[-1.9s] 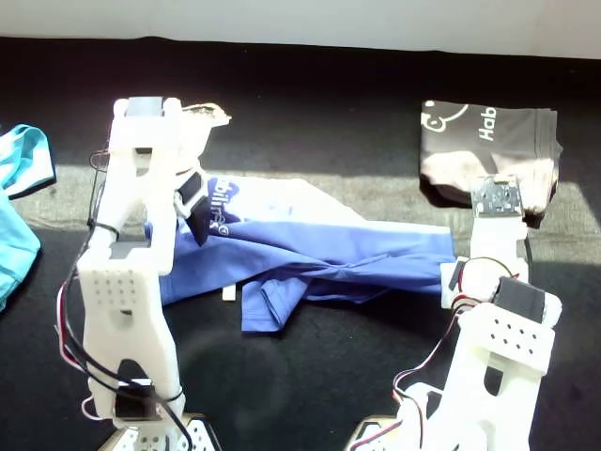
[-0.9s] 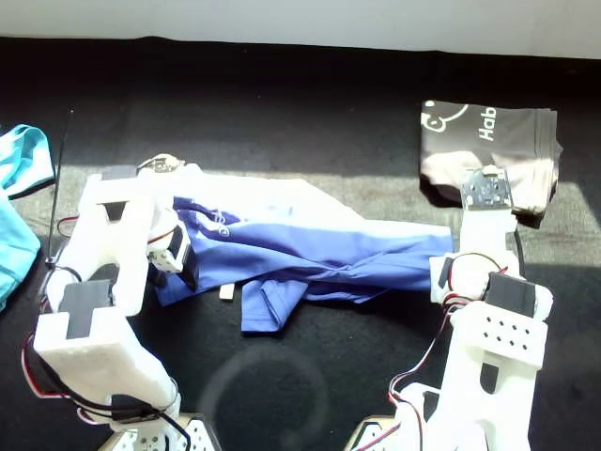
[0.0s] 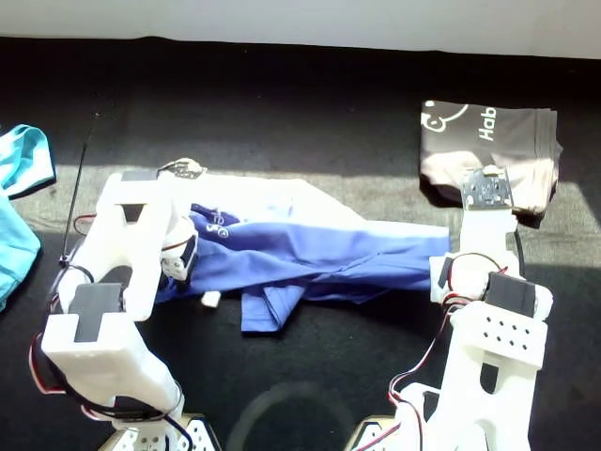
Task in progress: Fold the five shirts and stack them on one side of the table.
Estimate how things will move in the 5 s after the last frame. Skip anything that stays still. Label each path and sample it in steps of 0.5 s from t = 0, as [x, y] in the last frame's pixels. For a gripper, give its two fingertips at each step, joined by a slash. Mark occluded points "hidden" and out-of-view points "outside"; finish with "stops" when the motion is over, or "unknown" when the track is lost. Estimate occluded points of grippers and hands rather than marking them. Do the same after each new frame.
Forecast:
blue t-shirt: [285, 244] [282, 244] [282, 243] [296, 234] [320, 204] [332, 171] [338, 153] [343, 141] [351, 133] [349, 148] [350, 167]
left gripper: [170, 284]/[183, 287] [144, 299]/[181, 305] [152, 291]/[179, 295] [155, 240]/[168, 242] [134, 165]/[150, 167] [105, 124]/[125, 127] [75, 98]/[99, 104] [71, 88]/[97, 95] [74, 88]/[101, 95] [48, 92]/[77, 99] [23, 110]/[52, 117]
right gripper: [449, 271]/[440, 270] [449, 271]/[440, 270] [450, 265]/[442, 264] [467, 223]/[458, 222] [518, 136]/[505, 136] [578, 65]/[568, 68] [599, 32]/[599, 37] [599, 24]/[599, 29] [599, 23]/[599, 28] [599, 42]/[599, 47] [599, 72]/[599, 76]

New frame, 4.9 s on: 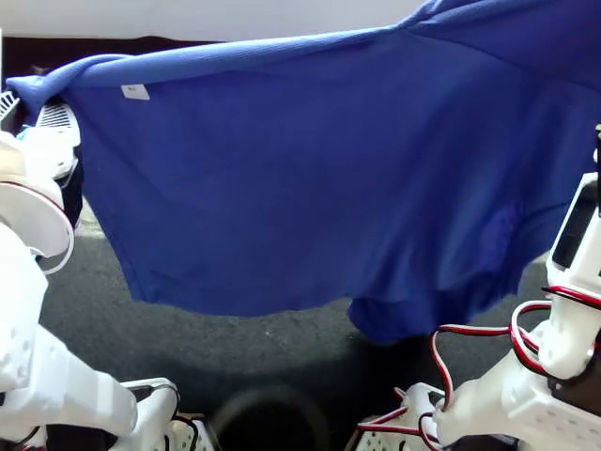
blue t-shirt: [346, 163] [362, 186] [362, 235] [336, 224] [310, 213] [285, 202] [286, 229] [286, 245] [286, 254] [286, 261] [286, 266]
left gripper: [22, 95]/[52, 101] [27, 168]/[56, 174] [31, 230]/[63, 235] [60, 185]/[86, 189] [89, 140]/[109, 143] [117, 95]/[132, 97] [134, 143]/[147, 145] [137, 194]/[148, 197] [132, 241]/[144, 244] [130, 273]/[142, 276] [130, 297]/[142, 300]
right gripper: [599, 61]/[599, 66] [599, 116]/[599, 121] [599, 179]/[599, 183] [547, 130]/[542, 134] [493, 82]/[484, 86] [439, 34]/[425, 37] [415, 114]/[404, 116] [409, 164]/[399, 166] [422, 190]/[412, 191] [434, 231]/[424, 232] [441, 290]/[430, 289]

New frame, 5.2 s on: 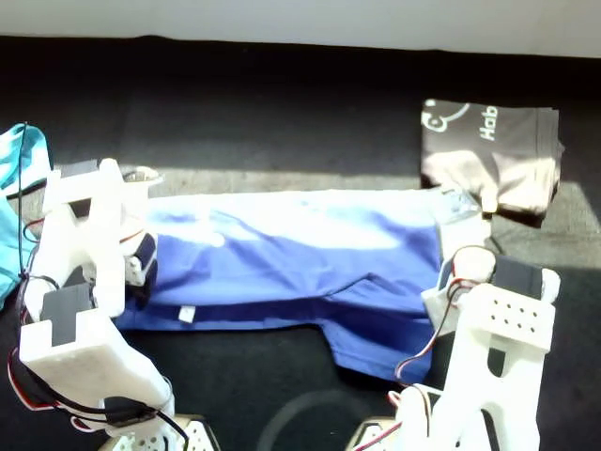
blue t-shirt: [286, 269] [286, 270] [286, 272] [285, 272] [285, 272] [285, 272] [282, 253] [277, 238] stops
left gripper: [130, 306]/[142, 309] [128, 311]/[140, 314] [126, 317]/[138, 319] [124, 312]/[158, 320] [103, 259]/[137, 265] [140, 242]/[160, 245] [156, 220]/[169, 223] [146, 203]/[158, 204] [141, 214]/[154, 216] [140, 238]/[153, 240] [139, 257]/[152, 259]
right gripper: [443, 313]/[433, 312] [439, 323]/[429, 322] [436, 333]/[425, 332] [451, 343]/[423, 337] [464, 304]/[438, 297] [426, 262]/[409, 260] [398, 225]/[386, 226] [394, 201]/[382, 202] [393, 207]/[382, 208] [391, 229]/[379, 229] [386, 256]/[375, 257]

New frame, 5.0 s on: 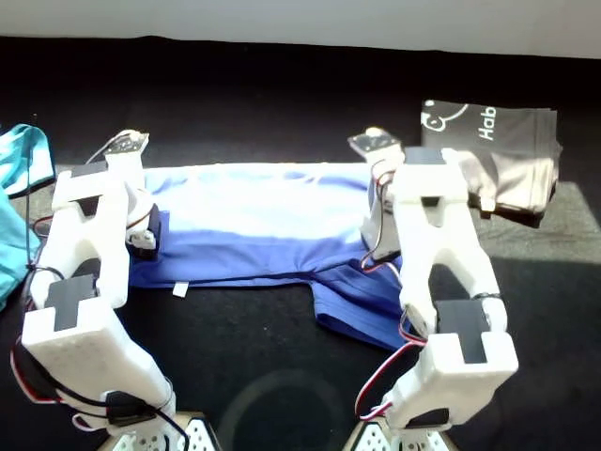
blue t-shirt: [275, 236] [273, 236] [273, 236] [273, 236] [273, 236] [273, 236] [273, 236] [271, 234] [267, 226] stops
right gripper: [386, 256]/[375, 257] [355, 291]/[345, 295] [355, 274]/[343, 279] [356, 297]/[333, 305] [360, 312]/[331, 323] [364, 324]/[334, 337] [360, 333]/[338, 344] [359, 312]/[348, 317] [379, 250]/[366, 254] [391, 199]/[366, 204] [397, 201]/[373, 205]

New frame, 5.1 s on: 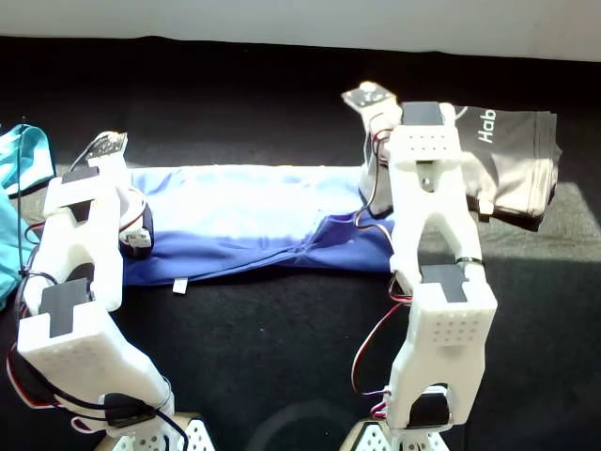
left gripper: [134, 256]/[147, 257] [134, 256]/[147, 257] [134, 256]/[147, 257] [134, 256]/[147, 257] [134, 256]/[147, 257] [134, 256]/[147, 257] [134, 256]/[147, 257] [134, 256]/[147, 257] [129, 253]/[142, 254] [107, 238]/[125, 238] [99, 227]/[139, 223]
right gripper: [397, 209]/[376, 212] [407, 216]/[394, 218] [380, 225]/[368, 228] [344, 235]/[332, 238] [329, 226]/[317, 230] [320, 221]/[309, 225] [304, 231]/[293, 236] [288, 247]/[277, 253] [284, 252]/[274, 257] [323, 173]/[312, 178] [374, 181]/[362, 184]

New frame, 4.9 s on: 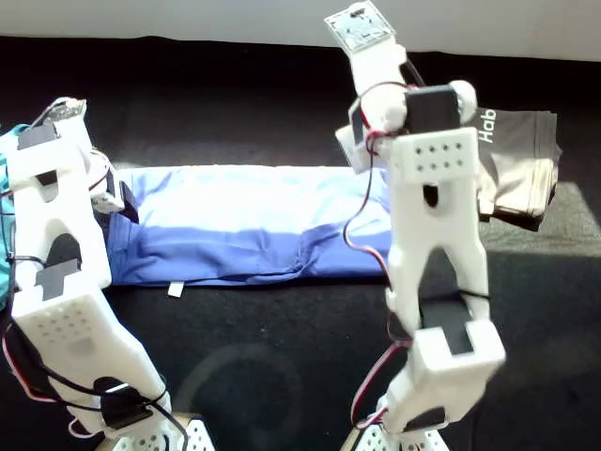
blue t-shirt: [264, 225] [264, 225] [266, 225] [237, 225] [254, 225] [276, 223] [299, 221] [322, 219] stops
left gripper: [99, 226]/[138, 224] [102, 228]/[141, 223] [126, 225]/[138, 223] [85, 223]/[97, 221] [147, 211]/[160, 211] [221, 210]/[233, 211] [295, 208]/[306, 211] [369, 207]/[379, 211] [348, 202]/[371, 214] [348, 229]/[366, 239] [352, 219]/[364, 225]
right gripper: [365, 160]/[353, 163] [411, 265]/[398, 268] [443, 288]/[431, 288] [446, 335]/[436, 333] [448, 357]/[438, 354] stops

